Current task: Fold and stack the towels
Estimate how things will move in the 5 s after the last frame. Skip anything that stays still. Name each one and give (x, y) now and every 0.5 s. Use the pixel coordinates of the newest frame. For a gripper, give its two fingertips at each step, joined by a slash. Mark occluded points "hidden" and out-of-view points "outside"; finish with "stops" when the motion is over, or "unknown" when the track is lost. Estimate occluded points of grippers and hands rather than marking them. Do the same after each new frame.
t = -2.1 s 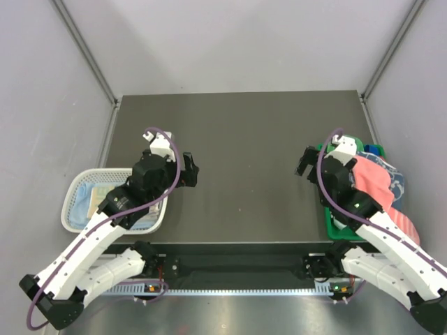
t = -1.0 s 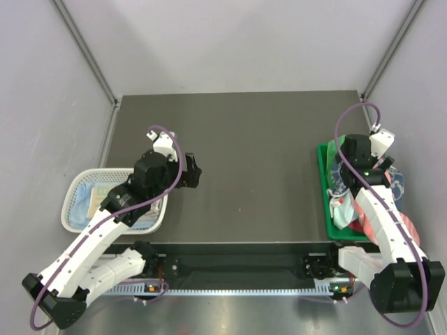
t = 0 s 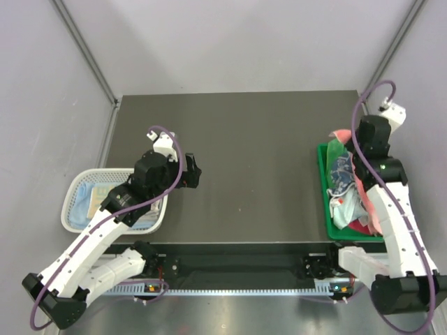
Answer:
pink rabbit towel: (365, 180) (293, 143) (253, 194) (244, 222) (244, 222) (244, 222) (244, 222) (245, 222) (246, 223) (247, 213) (249, 178)
robot's left gripper: (174, 168)/(199, 170) (167, 166)/(193, 167) (167, 167)/(193, 166) (205, 187)/(225, 185) (227, 182)/(243, 181) (233, 177)/(243, 177) (228, 178)/(243, 178) (231, 180)/(241, 180) (237, 180)/(237, 180) (227, 182)/(227, 182) (217, 140)/(217, 140)
robot's right gripper: (357, 137)/(357, 137) (272, 104)/(272, 104) (237, 223)/(237, 223) (254, 210)/(269, 207) (281, 194)/(290, 195) (275, 196)/(286, 197) (280, 193)/(280, 193) (285, 193)/(285, 193) (286, 192)/(286, 192) (287, 179)/(287, 179) (291, 143)/(291, 143)

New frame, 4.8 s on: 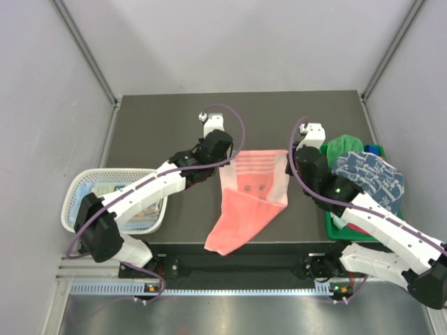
pink rabbit towel: (249, 195) (248, 162) (248, 164) (252, 169) (250, 160) (252, 158) (252, 173) (253, 180) (253, 182) stops
robot's left gripper: (220, 153)/(220, 153) (213, 126)/(213, 126) (204, 128)/(204, 128) (210, 118)/(210, 118) (216, 99)/(216, 99) (219, 100)/(219, 100) (220, 136)/(220, 136) (224, 164)/(224, 164) (222, 170)/(222, 170) (222, 181)/(222, 181) (220, 188)/(220, 188)
robot's right gripper: (291, 154)/(291, 154) (294, 122)/(294, 122) (302, 130)/(302, 130) (295, 114)/(295, 114) (281, 110)/(281, 110) (284, 104)/(284, 104) (284, 136)/(284, 136) (289, 170)/(289, 170) (289, 175)/(289, 175) (289, 186)/(289, 186) (287, 192)/(287, 192)

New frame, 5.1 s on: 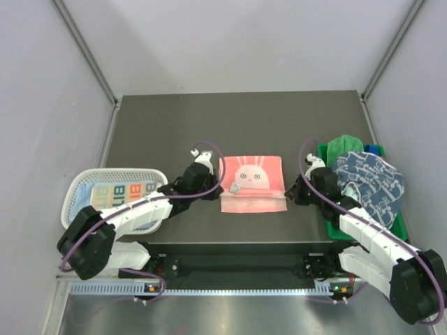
robot's left gripper: (220, 190)/(220, 190) (221, 198)/(221, 198) (213, 203)/(218, 203) (215, 197)/(219, 197) (220, 205)/(221, 205) (220, 208)/(222, 208) (213, 177)/(222, 177) (211, 166)/(221, 165) (211, 163)/(220, 163) (213, 161)/(222, 160) (218, 158)/(222, 158)
robot's right gripper: (287, 193)/(287, 193) (287, 197)/(287, 197) (290, 201)/(294, 202) (283, 199)/(288, 199) (277, 202)/(282, 203) (283, 206)/(283, 206) (282, 193)/(289, 194) (270, 166)/(281, 166) (276, 163)/(285, 163) (273, 159)/(280, 159) (275, 158)/(278, 158)

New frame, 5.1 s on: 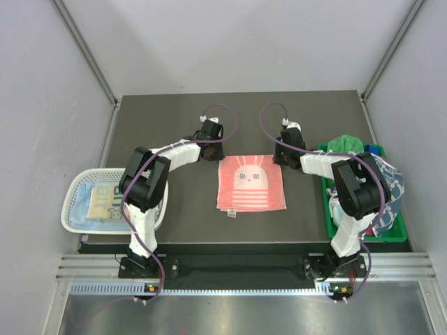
pink rabbit towel: (251, 184) (250, 181) (247, 176) (247, 175) (246, 173) (245, 170) (245, 173) (245, 177) stops
robot's left gripper: (219, 158)/(221, 158) (220, 155)/(220, 155) (220, 148)/(220, 148) (220, 148)/(220, 148) (219, 141)/(219, 141) (216, 139)/(216, 139) (213, 160)/(213, 160) (211, 171)/(211, 171) (213, 177)/(213, 177) (206, 177)/(211, 176) (220, 174)/(221, 174)
robot's right gripper: (275, 158)/(278, 158) (273, 155)/(278, 156) (273, 153)/(280, 153) (276, 152)/(278, 152) (276, 147)/(276, 147) (278, 142)/(278, 142) (276, 163)/(276, 163) (275, 174)/(275, 174) (278, 181)/(278, 181) (277, 182)/(283, 183) (271, 183)/(275, 183)

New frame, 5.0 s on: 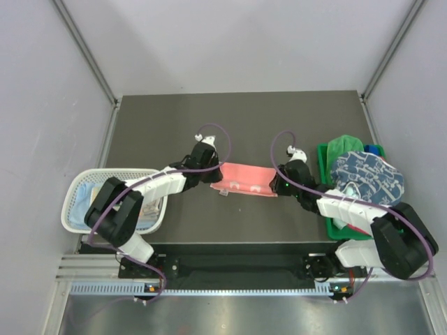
pink rabbit towel: (245, 179) (245, 180) (245, 180) (245, 180) (246, 180) (248, 181) (244, 187) (235, 196) stops
robot's left gripper: (220, 176)/(221, 176) (216, 185)/(218, 184) (201, 174)/(216, 172) (210, 180)/(225, 178) (214, 177)/(227, 175) (224, 180)/(225, 180) (215, 200)/(217, 199) (189, 191)/(202, 185) (154, 146)/(169, 139) (144, 139)/(160, 132) (144, 138)/(160, 132)
robot's right gripper: (271, 184)/(274, 184) (271, 190)/(274, 191) (274, 188)/(278, 189) (279, 188)/(283, 188) (279, 188)/(283, 189) (279, 184)/(284, 184) (257, 184)/(262, 184) (226, 193)/(234, 191) (205, 205)/(220, 199) (201, 208)/(215, 200) (207, 208)/(216, 202)

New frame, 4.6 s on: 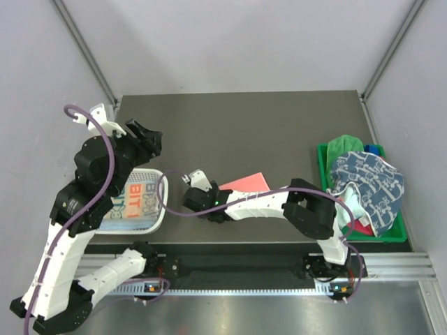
pink rabbit towel: (236, 197) (236, 197) (236, 196) (207, 197) (156, 193) (145, 197) (135, 200) (127, 203) stops
robot's left gripper: (144, 139)/(160, 132) (143, 137)/(160, 131) (140, 134)/(158, 129) (139, 137)/(155, 131) (136, 152)/(151, 148) (140, 155)/(154, 151) (144, 155)/(158, 152) (145, 155)/(160, 152) (148, 152)/(163, 149) (167, 128)/(181, 127) (187, 145)/(200, 144)
robot's right gripper: (203, 209)/(216, 201) (209, 207)/(215, 203) (214, 204)/(215, 204) (183, 194)/(184, 194) (129, 182)/(130, 182) (111, 185)/(112, 185) (103, 186)/(104, 187) (94, 187)/(108, 188) (100, 191)/(116, 190) (147, 169)/(164, 166) (230, 149)/(250, 150)

